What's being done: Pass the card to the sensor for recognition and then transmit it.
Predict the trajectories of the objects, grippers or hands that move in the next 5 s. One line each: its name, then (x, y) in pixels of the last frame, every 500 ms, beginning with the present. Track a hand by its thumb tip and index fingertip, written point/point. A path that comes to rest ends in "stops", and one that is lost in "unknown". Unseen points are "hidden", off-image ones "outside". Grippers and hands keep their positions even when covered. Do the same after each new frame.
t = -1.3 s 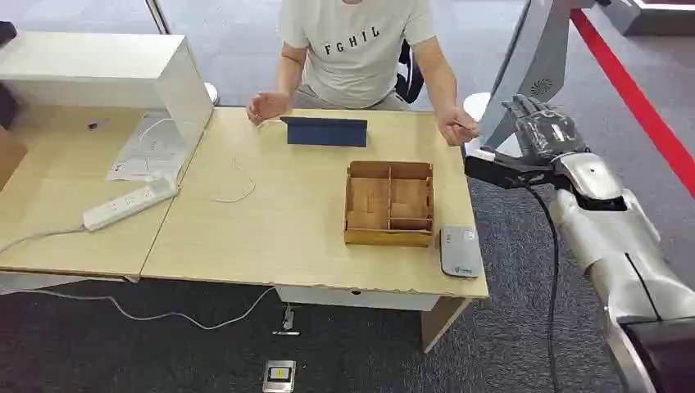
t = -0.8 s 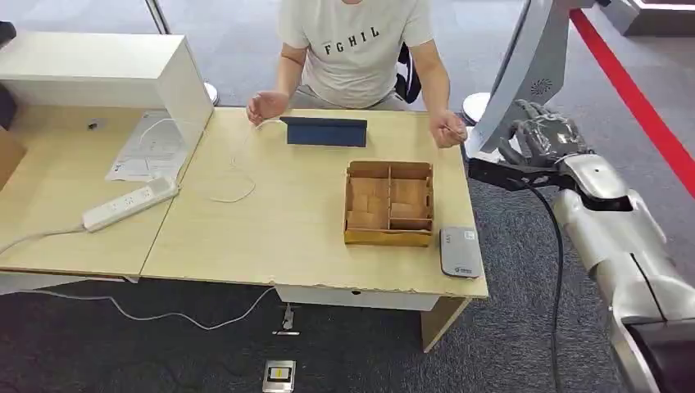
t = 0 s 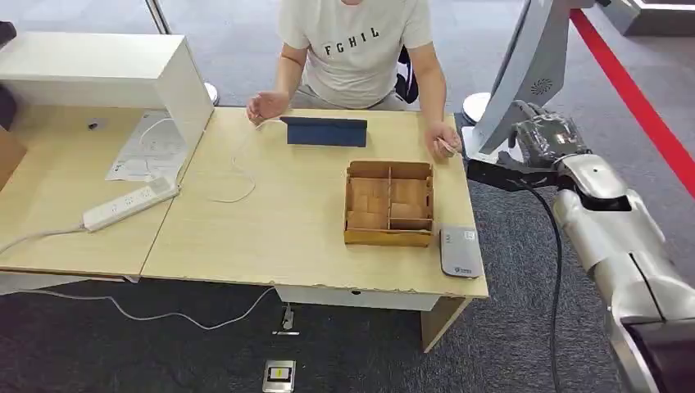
small white card: (448, 147) (462, 140) (476, 133) (491, 131) (499, 140) (500, 144) (502, 151) (501, 169) (493, 202) (479, 215) (466, 236)
five-fingered robot hand: (501, 155)/(511, 142) (496, 158)/(508, 132) (492, 161)/(505, 121) (489, 162)/(501, 113) (493, 158)/(500, 123) (499, 152)/(500, 136) (500, 155)/(499, 145) (498, 172)/(496, 164) (490, 206)/(487, 197) (478, 218)/(475, 210) (466, 237)/(464, 228)
human hand on the right: (453, 144)/(456, 151) (466, 137)/(469, 144) (480, 130)/(482, 137) (496, 126)/(497, 134) (503, 131)/(501, 140) (503, 136)/(499, 145) (455, 118)/(455, 127) (397, 98)/(398, 106) (351, 89)/(347, 95) (354, 95)/(349, 102) (357, 96)/(353, 104)

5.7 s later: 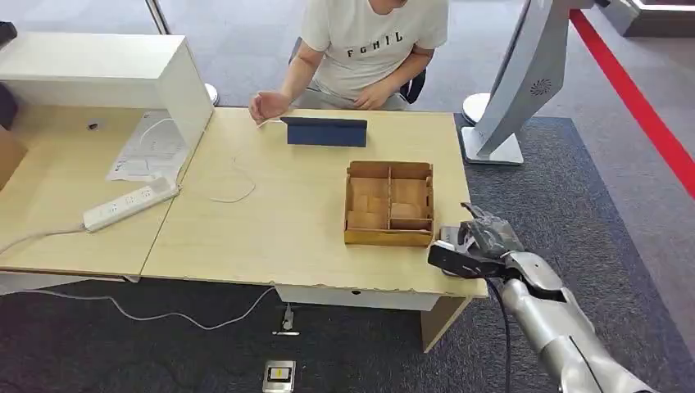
small white card: (463, 245) (466, 204) (461, 172) (450, 145) (438, 126) (422, 118) (407, 111) (399, 114) (396, 125) stops
five-fingered robot hand: (463, 248)/(460, 240) (463, 208)/(459, 200) (458, 177)/(453, 169) (449, 153)/(443, 144) (445, 141)/(443, 126) (447, 150)/(457, 119) (450, 159)/(471, 112) (459, 180)/(484, 119) (474, 210)/(495, 135) (435, 218)/(446, 150) (397, 227)/(397, 166)
human hand on the right: (359, 97)/(355, 106) (359, 97)/(354, 106) (373, 105)/(376, 114) (399, 117)/(415, 127) (412, 120)/(433, 130) (406, 111)/(420, 120) (401, 102)/(408, 110) (393, 98)/(399, 102) (384, 97)/(393, 97) (371, 65)/(378, 62) (358, 34)/(362, 28)

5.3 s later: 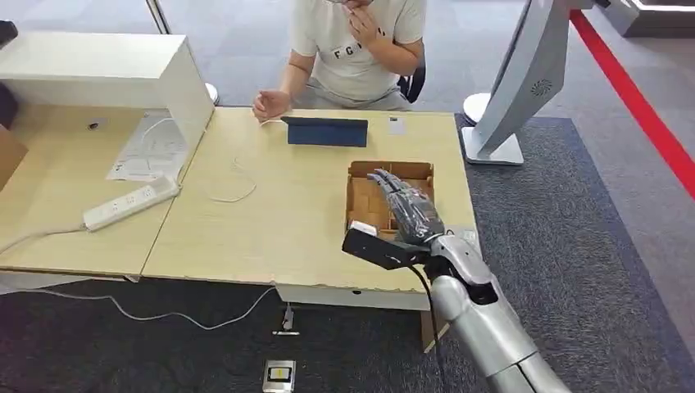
five-fingered robot hand: (375, 232)/(368, 176) (378, 244)/(373, 190) (381, 249)/(376, 197) (383, 247)/(378, 194) (386, 246)/(381, 193) (389, 244)/(385, 193) (391, 241)/(388, 193) (393, 240)/(390, 192) (392, 240)/(388, 203) (390, 239)/(386, 219) (386, 242)/(378, 207)

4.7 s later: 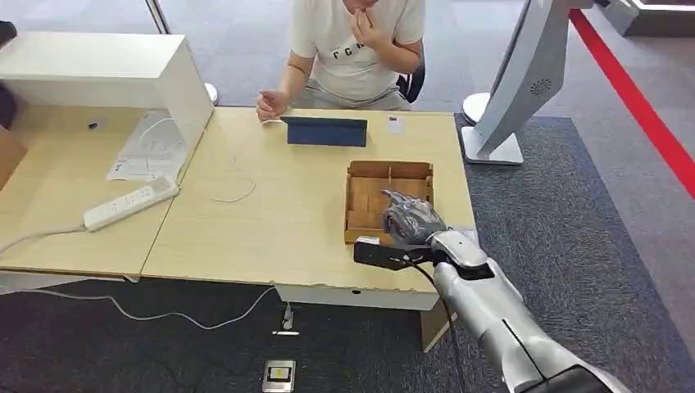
five-fingered robot hand: (389, 239)/(386, 225) (383, 244)/(374, 195) (384, 241)/(375, 192) (393, 234)/(385, 187) (396, 231)/(390, 185) (393, 233)/(386, 189) (392, 235)/(384, 190) (393, 235)/(386, 189) (393, 236)/(388, 197) (394, 238)/(393, 216) (394, 242)/(389, 213)

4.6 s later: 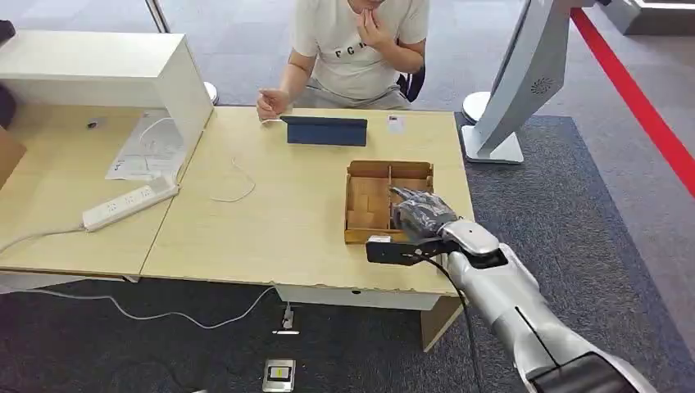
five-fingered robot hand: (394, 239)/(394, 219) (394, 243)/(388, 211) (395, 241)/(390, 200) (409, 233)/(413, 194) (458, 221)/(465, 182) (520, 216)/(526, 163) (516, 226)/(520, 171) (457, 230)/(461, 176) (410, 235)/(414, 181) (410, 241)/(414, 191) (409, 247)/(415, 200)
human hand on the right: (359, 17)/(365, 10) (359, 17)/(365, 10) (359, 17)/(365, 10) (358, 17)/(363, 10) (356, 19)/(362, 11) (360, 21)/(366, 14) (361, 24)/(367, 17) (358, 26)/(363, 19) (355, 30)/(360, 23) (357, 36)/(358, 36) (359, 43)/(356, 49)

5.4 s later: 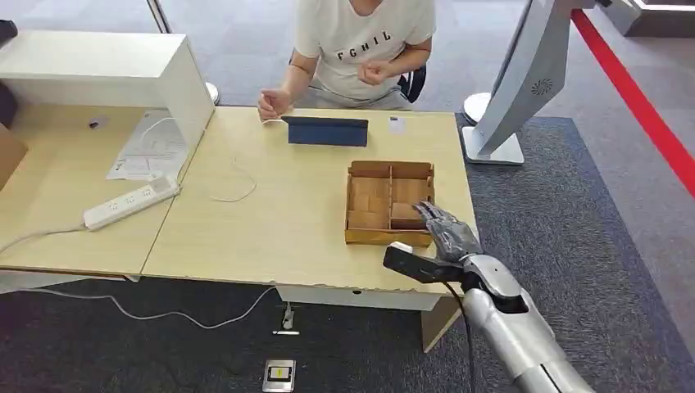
five-fingered robot hand: (407, 251)/(413, 206) (395, 257)/(400, 213) (399, 253)/(406, 207) (401, 258)/(408, 212) (399, 256)/(406, 208) (398, 256)/(404, 206) (399, 264)/(403, 214) (399, 265)/(400, 208) (407, 263)/(406, 207) (414, 262)/(411, 214) (414, 257)/(403, 239)
human hand on the right: (363, 65)/(359, 74) (367, 85)/(364, 93) stops

